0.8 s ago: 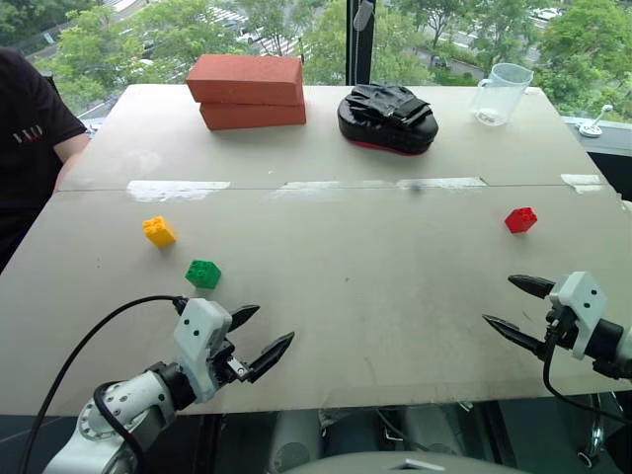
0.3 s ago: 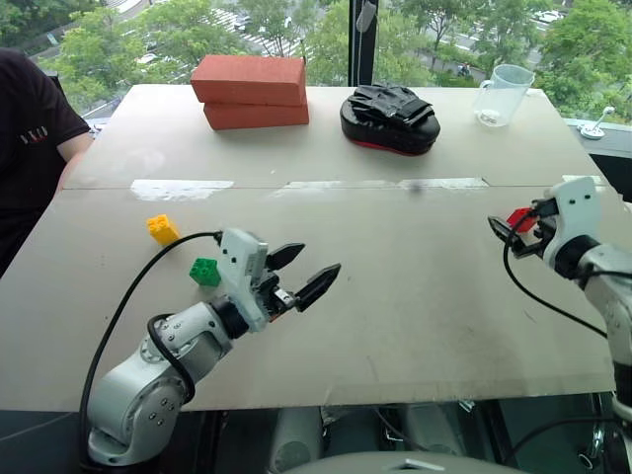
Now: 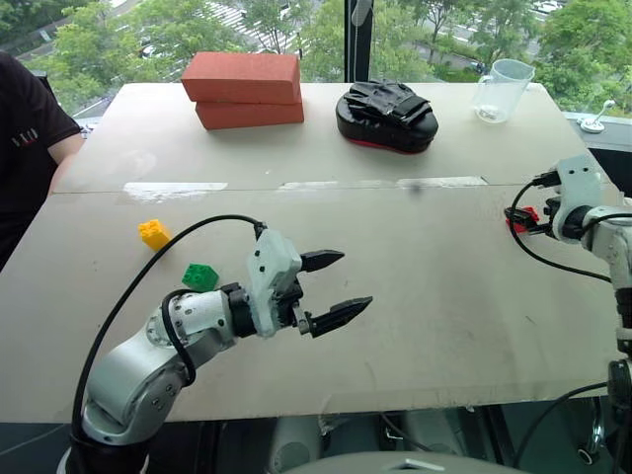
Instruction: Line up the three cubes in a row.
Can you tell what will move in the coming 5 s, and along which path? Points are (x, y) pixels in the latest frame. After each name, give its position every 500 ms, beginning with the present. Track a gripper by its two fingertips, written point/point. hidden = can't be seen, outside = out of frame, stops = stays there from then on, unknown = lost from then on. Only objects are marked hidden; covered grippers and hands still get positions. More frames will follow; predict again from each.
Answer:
red toy block: (521, 220) (515, 218) (416, 237) (412, 240) (409, 244) (410, 246) (412, 246) (413, 246) stops
green toy block: (200, 277) (203, 276) (200, 276) (199, 278) (197, 279) (201, 277) (204, 274) (232, 267) (300, 252) (348, 244) (357, 245)
left gripper: (345, 254)/(372, 297) (353, 250)/(378, 299) (330, 281)/(355, 330) (325, 284)/(351, 333) (320, 287)/(347, 336) (247, 271)/(286, 295) (191, 260)/(234, 266) (224, 257)/(253, 264) (301, 240)/(317, 255) (354, 231)/(360, 251) (363, 232)/(368, 253)
right gripper: (515, 209)/(505, 210) (507, 214)/(502, 218) (412, 223)/(407, 248) (407, 226)/(406, 257) (402, 229)/(404, 266) (403, 207)/(402, 254) (408, 222)/(407, 282) (420, 246)/(418, 308) (443, 251)/(431, 307) (460, 251)/(441, 303) (464, 248)/(442, 299)

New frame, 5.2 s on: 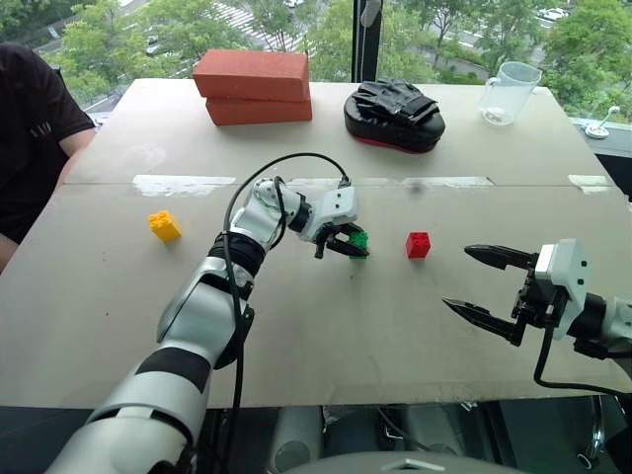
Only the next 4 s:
yellow toy block: (164, 226) (158, 229) (169, 224) (169, 224) (218, 233) (277, 244) (281, 246) stops
left gripper: (364, 231)/(369, 253) (343, 200)/(351, 233) (180, 191)/(217, 195) (151, 207)/(187, 205) (216, 219)/(230, 225) (288, 231)/(293, 248) (293, 230)/(296, 256) (299, 229)/(298, 264) (269, 223)/(278, 262)
right gripper: (464, 249)/(441, 299) (462, 245)/(441, 298) (437, 231)/(421, 284) (431, 227)/(417, 281) (439, 233)/(424, 286) (449, 240)/(432, 291) (454, 244)/(435, 297) (458, 249)/(438, 302) (460, 241)/(441, 292)

